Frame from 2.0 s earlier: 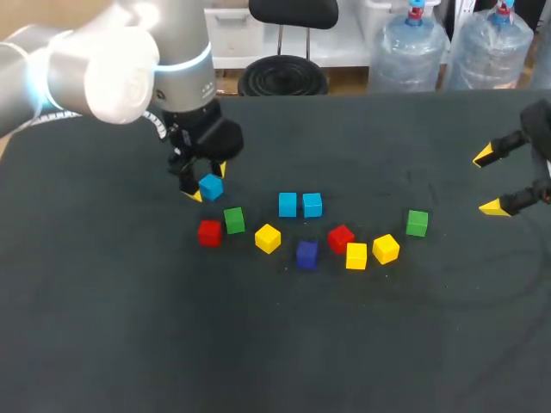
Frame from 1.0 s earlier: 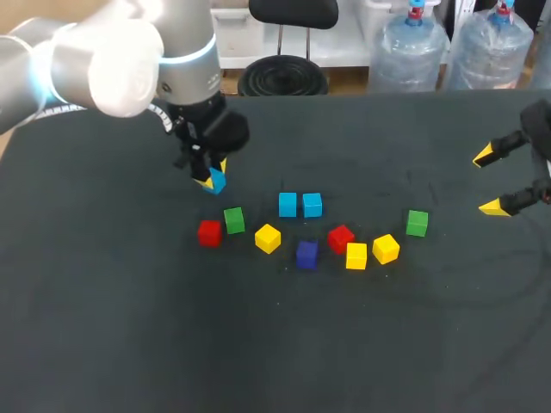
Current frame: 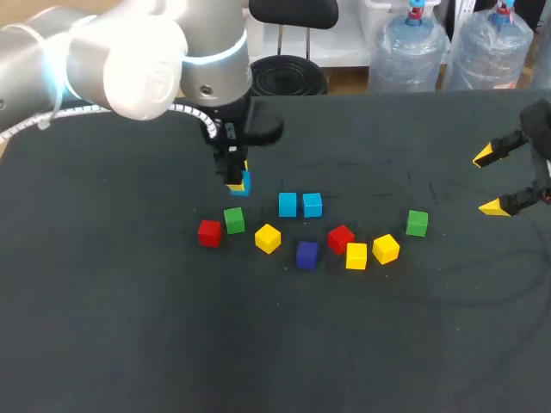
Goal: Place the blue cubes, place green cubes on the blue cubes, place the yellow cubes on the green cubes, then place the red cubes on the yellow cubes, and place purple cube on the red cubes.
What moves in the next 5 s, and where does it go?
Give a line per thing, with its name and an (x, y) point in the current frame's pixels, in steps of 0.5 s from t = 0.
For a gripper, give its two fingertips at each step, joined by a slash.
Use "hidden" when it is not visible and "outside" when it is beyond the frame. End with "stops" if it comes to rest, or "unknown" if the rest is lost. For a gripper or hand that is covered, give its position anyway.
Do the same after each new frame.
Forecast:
blue cube: (240, 183) (251, 184) (255, 192) (260, 199) (263, 206) stops
robot's left gripper: (242, 173)/(239, 186) (252, 175)/(251, 188) (260, 185)/(260, 199) (261, 195)/(261, 208) stops

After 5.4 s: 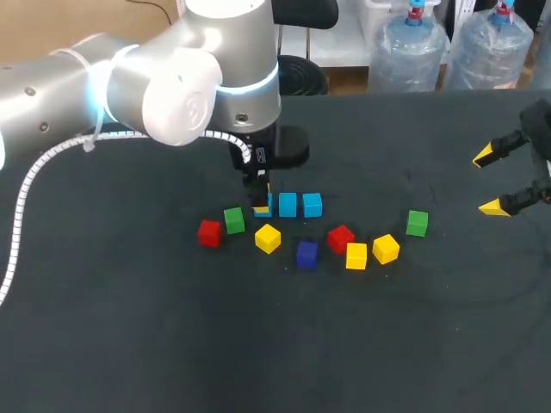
robot's left gripper: (264, 196)/(263, 209) (264, 187)/(262, 219) (261, 173)/(259, 210) (244, 156)/(243, 195) (228, 167)/(229, 208) (225, 178)/(233, 216) (226, 182)/(234, 221) (224, 177)/(233, 217) (224, 179)/(233, 219) (231, 189)/(238, 229) (233, 198)/(241, 237)

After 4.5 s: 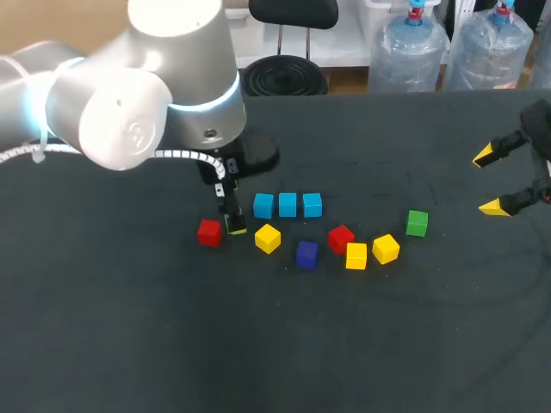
green cube: (234, 220) (234, 220) (234, 220) (238, 219) (243, 203) (253, 195) (267, 188) (271, 189) (274, 191) stops
robot's left gripper: (231, 189)/(238, 229) (233, 198)/(241, 237) (232, 209)/(236, 231) (235, 210)/(238, 223) (241, 191)/(242, 205) (252, 183)/(252, 197) (267, 175)/(267, 189) (274, 179)/(274, 192) stops

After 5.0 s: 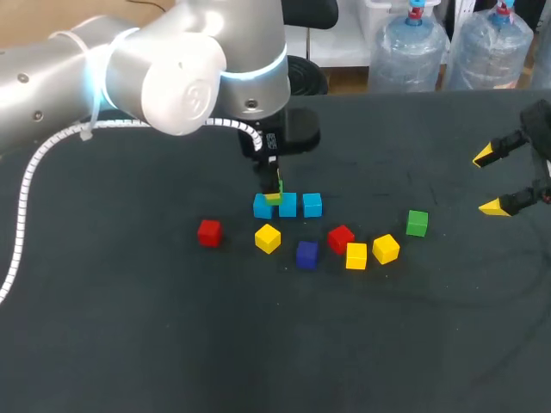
robot's left gripper: (274, 182)/(273, 195) (274, 182)/(274, 195) (275, 179)/(275, 197) (270, 156)/(272, 196) (245, 164)/(250, 205) (227, 172)/(235, 214) (196, 168)/(209, 210) (187, 168)/(202, 210) (169, 172)/(187, 213) (162, 175)/(183, 216) (162, 175)/(183, 216)

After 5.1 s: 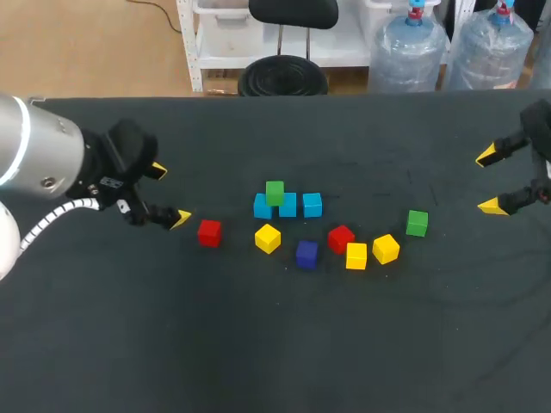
green cube: (417, 223) (417, 223) (417, 223) (417, 223) (417, 223) (417, 223) (417, 223) (416, 219) (416, 215) (414, 193) (389, 182)
robot's right gripper: (482, 207)/(481, 165) (464, 226)/(471, 183) (448, 234)/(455, 193) (433, 241)/(439, 201) (426, 241)/(431, 202) (424, 241)/(428, 203) (422, 241)/(426, 205) (423, 231)/(424, 214) (422, 223)/(422, 210) (422, 201)/(421, 187) (397, 187)/(397, 172)

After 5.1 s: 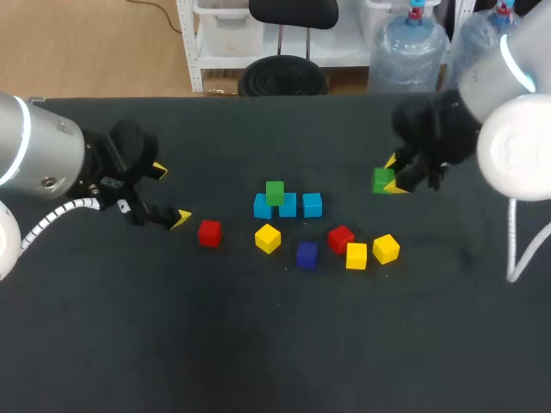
green cube: (383, 181) (353, 180) (333, 181) (313, 183) (305, 188) (302, 191) stops
robot's right gripper: (389, 188)/(389, 174) (359, 186)/(359, 172) (330, 182)/(332, 168) (316, 188)/(318, 174) (310, 196)/(311, 182) (308, 199)/(309, 185) stops

